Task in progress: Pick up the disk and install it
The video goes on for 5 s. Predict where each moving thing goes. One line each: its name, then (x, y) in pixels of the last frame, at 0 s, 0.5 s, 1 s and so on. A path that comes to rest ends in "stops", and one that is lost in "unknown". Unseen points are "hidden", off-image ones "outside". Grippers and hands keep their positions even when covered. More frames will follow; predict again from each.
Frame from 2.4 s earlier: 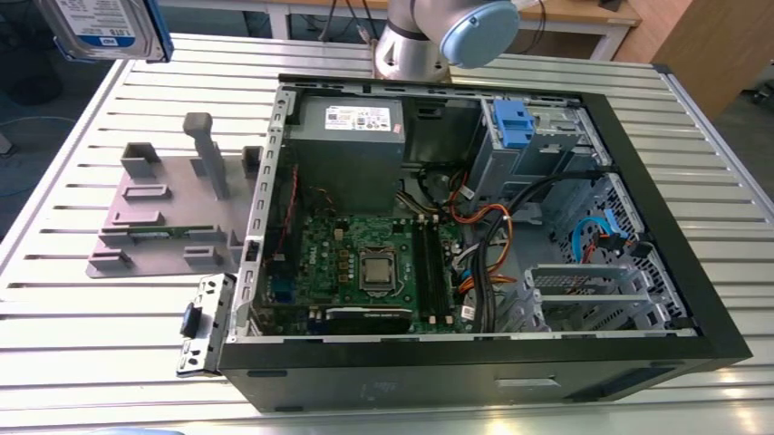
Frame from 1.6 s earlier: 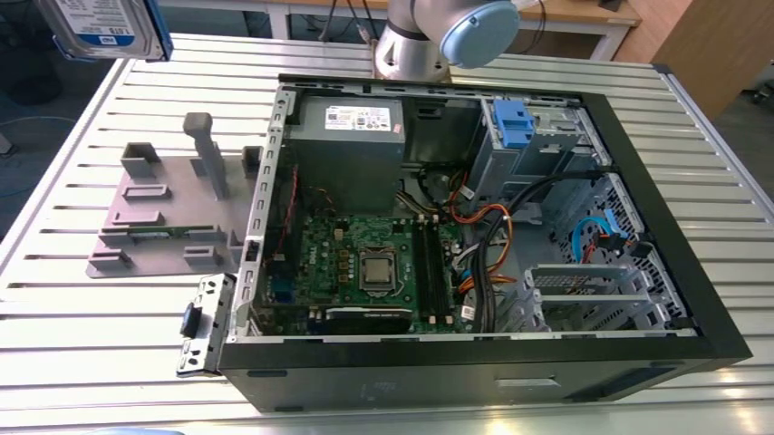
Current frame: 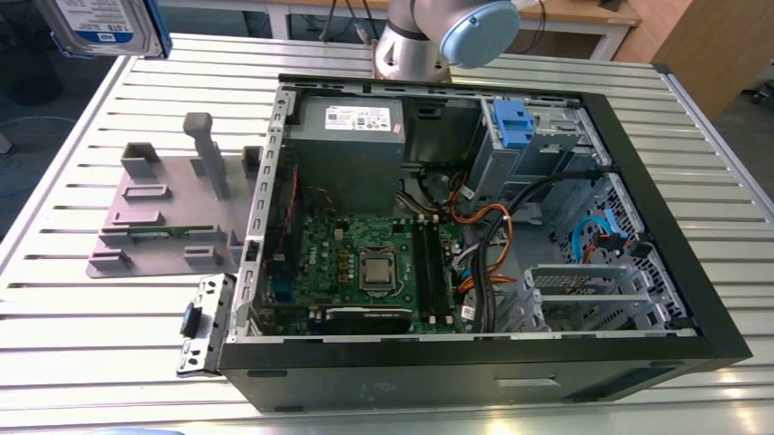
hard disk drive in blue caddy: (103, 23) (104, 23) (105, 22) (105, 22) (106, 22) (109, 22) (113, 22) (117, 22) (121, 22) (125, 22) (129, 22)

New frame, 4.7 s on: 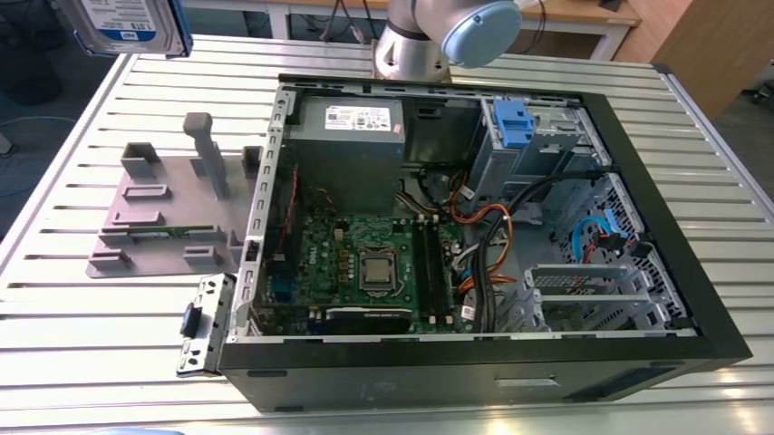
hard disk drive in blue caddy: (127, 22) (130, 22) (133, 23) (136, 23) (139, 23) (143, 23) (146, 23) (149, 23) (151, 23) stops

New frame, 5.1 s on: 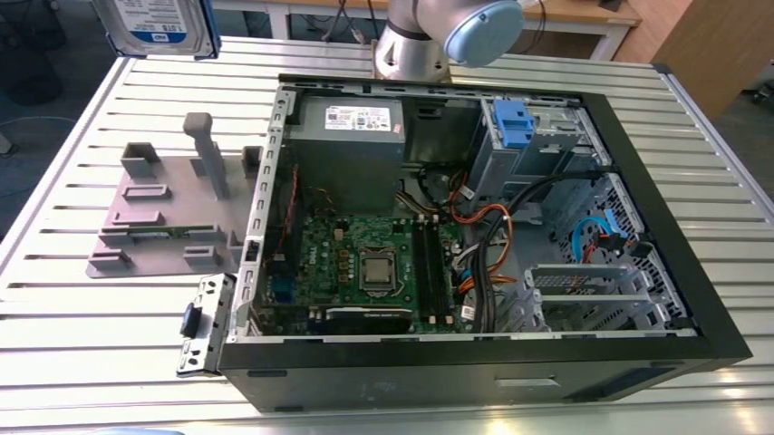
hard disk drive in blue caddy: (157, 23) (160, 23) (162, 23) (164, 23) (167, 23) (169, 23) (171, 24) (174, 24) (177, 24) stops

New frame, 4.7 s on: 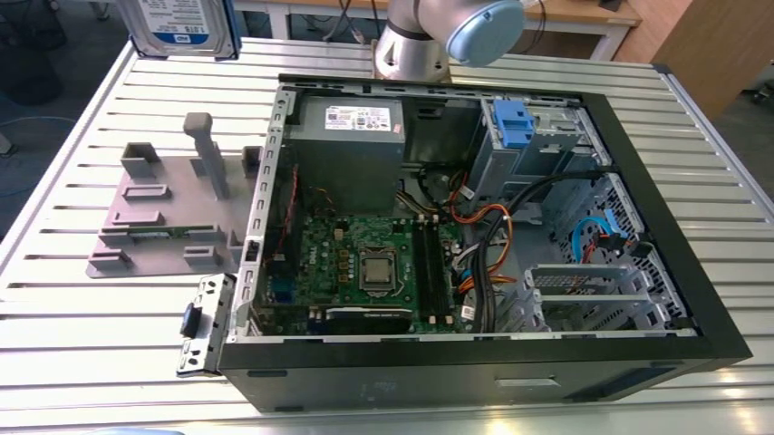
hard disk drive in blue caddy: (180, 24) (182, 24) (183, 24) (185, 24) (187, 24) (189, 24) (190, 24) (192, 24) stops

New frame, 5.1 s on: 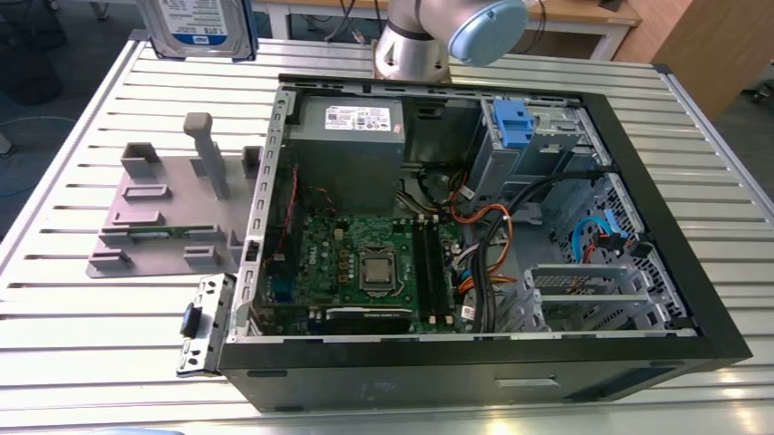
hard disk drive in blue caddy: (198, 24) (201, 24) (203, 24) (208, 24) (212, 24) (215, 24) (218, 25) (220, 25) stops

